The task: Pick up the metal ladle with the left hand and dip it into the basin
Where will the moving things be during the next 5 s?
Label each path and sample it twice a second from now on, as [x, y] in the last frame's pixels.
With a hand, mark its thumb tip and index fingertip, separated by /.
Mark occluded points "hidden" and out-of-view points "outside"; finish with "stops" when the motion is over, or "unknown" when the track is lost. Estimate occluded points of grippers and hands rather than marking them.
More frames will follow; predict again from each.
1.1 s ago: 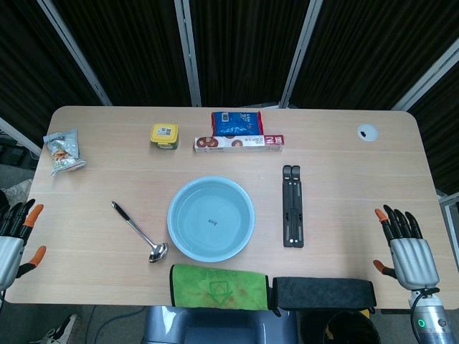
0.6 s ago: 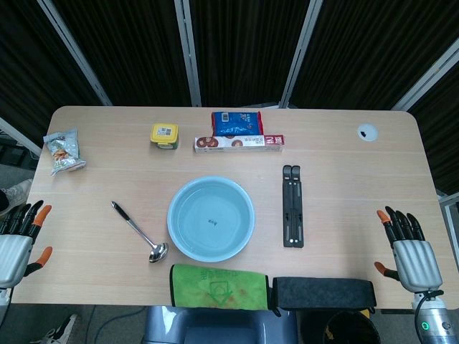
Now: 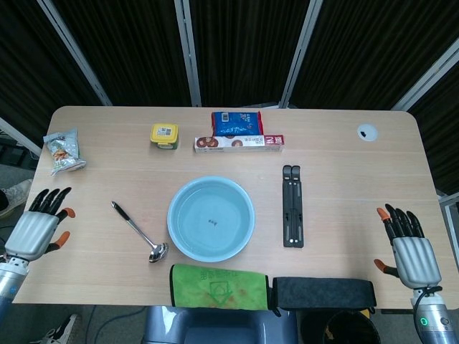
metal ladle with black handle: [141, 233] [141, 233] [141, 233] [141, 233] [141, 233] [141, 233] [141, 233] [141, 233] [141, 233] [140, 236] [142, 247]
left robot hand: [68, 233]/[73, 216] [96, 231]/[100, 215] [118, 232]/[124, 219] [122, 233]/[127, 224] [124, 231]/[129, 220] [129, 231]/[133, 223] [132, 230]/[135, 223] [133, 230]/[137, 223] [133, 230]/[135, 225] [133, 234]/[135, 229] [135, 246]/[137, 241]

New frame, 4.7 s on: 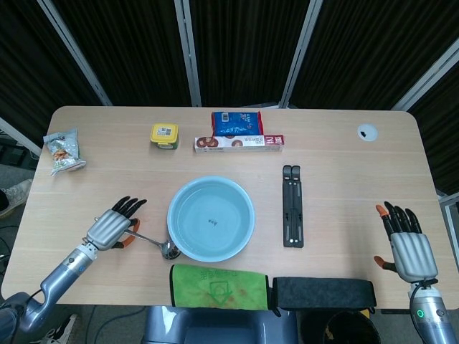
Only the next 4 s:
metal ladle with black handle: [140, 237] [144, 254] [153, 268] [166, 244] [176, 225] [189, 219] [182, 213] [178, 208] [178, 206]
left robot hand: [133, 236]/[135, 231] [136, 252]/[138, 247] [145, 265]/[148, 260] [157, 241]/[159, 236] [167, 223]/[169, 218] [179, 216]/[180, 211] [173, 211]/[174, 207] [169, 206]/[171, 202] [169, 204]/[171, 199]

